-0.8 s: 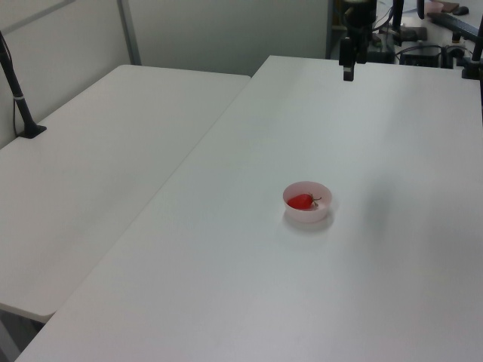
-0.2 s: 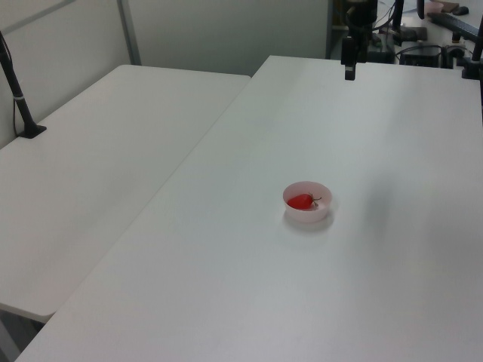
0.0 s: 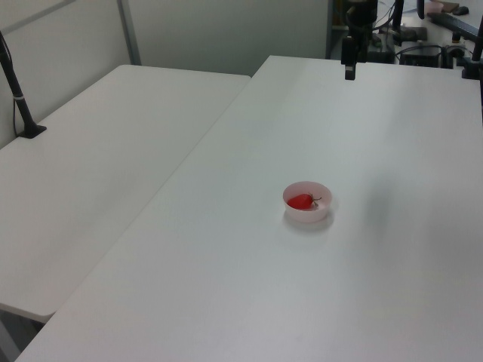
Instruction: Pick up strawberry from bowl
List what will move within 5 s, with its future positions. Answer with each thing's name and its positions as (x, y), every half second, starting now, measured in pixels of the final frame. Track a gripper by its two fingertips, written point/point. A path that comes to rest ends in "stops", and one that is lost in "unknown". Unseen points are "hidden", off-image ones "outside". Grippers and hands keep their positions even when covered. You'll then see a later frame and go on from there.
red strawberry: (303, 201) (303, 201) (303, 201) (303, 201) (303, 202) (302, 206) (310, 209) stops
gripper: (361, 64)/(350, 79) (356, 75)/(346, 92) (337, 121)/(324, 138) (323, 161)/(308, 178) (317, 178)/(302, 196) (316, 193)/(300, 211) (315, 195)/(300, 212) (321, 180)/(306, 199) (320, 171)/(304, 190) (310, 194)/(294, 209) (314, 202)/(298, 219)

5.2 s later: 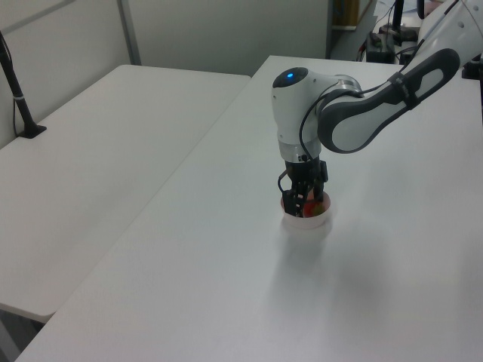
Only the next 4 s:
red strawberry: (312, 209) (314, 209) (314, 208) (315, 197) (316, 179) (324, 153) (337, 130) (352, 139) (357, 133)
gripper: (318, 203)/(301, 222) (319, 202)/(301, 223) (316, 210)/(307, 219) (315, 201)/(306, 211) (317, 181)/(309, 192) (324, 156)/(318, 165) (339, 131)/(334, 140) (342, 108)/(329, 125) (356, 52)/(340, 67)

